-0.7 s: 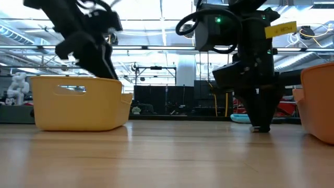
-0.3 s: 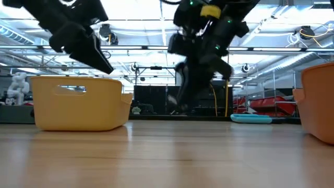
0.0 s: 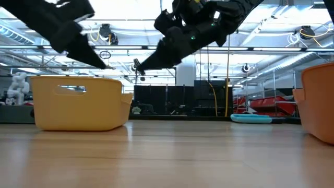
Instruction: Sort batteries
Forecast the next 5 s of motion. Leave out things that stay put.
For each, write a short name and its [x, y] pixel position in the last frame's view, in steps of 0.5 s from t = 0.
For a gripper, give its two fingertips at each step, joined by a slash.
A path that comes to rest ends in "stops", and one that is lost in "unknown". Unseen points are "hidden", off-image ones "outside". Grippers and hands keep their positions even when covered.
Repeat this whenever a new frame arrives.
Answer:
dark cylindrical battery: [139, 67] [129, 27] hidden hidden hidden hidden hidden hidden hidden hidden hidden
robot's left gripper: [106, 66]/[107, 67] [99, 37]/[101, 35] [97, 31]/[99, 27] [92, 38]/[90, 31] [110, 41]/[111, 35] [114, 32]/[116, 27] [127, 35]/[128, 33] [112, 39]/[112, 38] [102, 50]/[102, 50] [98, 60]/[98, 60] [94, 75]/[94, 75]
robot's right gripper: [139, 67]/[139, 67] outside [118, 20]/[120, 28] outside [314, 46]/[301, 58] [266, 19]/[265, 19] [250, 25]/[250, 25] [252, 36]/[252, 36] [257, 37]/[257, 37] [255, 52]/[255, 52] [255, 51]/[255, 51]

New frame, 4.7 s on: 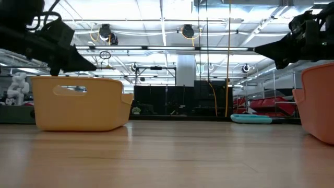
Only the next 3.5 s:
robot's left gripper: [96, 66]/[96, 66] [91, 80]/[91, 80] [92, 63]/[92, 63] stops

